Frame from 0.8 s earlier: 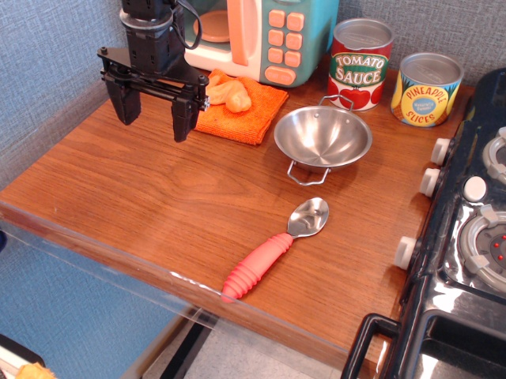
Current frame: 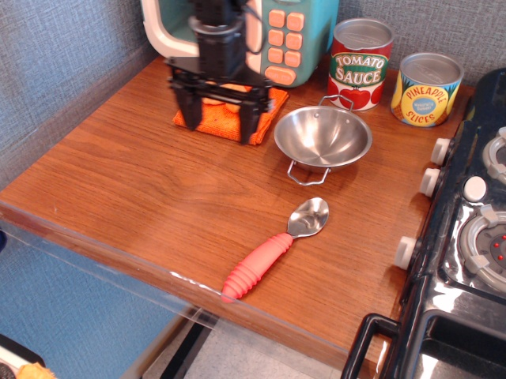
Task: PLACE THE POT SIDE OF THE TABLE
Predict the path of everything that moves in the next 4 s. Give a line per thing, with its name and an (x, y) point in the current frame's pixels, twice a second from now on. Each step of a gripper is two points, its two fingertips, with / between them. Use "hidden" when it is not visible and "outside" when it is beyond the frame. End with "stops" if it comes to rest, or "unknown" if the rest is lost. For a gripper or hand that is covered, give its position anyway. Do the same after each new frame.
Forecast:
silver two-handled pot: (323, 140) (323, 140) (323, 140) (295, 133) (266, 126) (130, 142) (81, 145) (69, 152) (76, 154)
black robot gripper: (192, 130)/(245, 144) (227, 141)/(274, 152) (263, 152)/(302, 159) (240, 133)/(263, 138) (218, 114)/(224, 116) (81, 128)/(91, 132) (30, 139)/(43, 145) (13, 156)/(46, 165) (14, 120)/(62, 137)

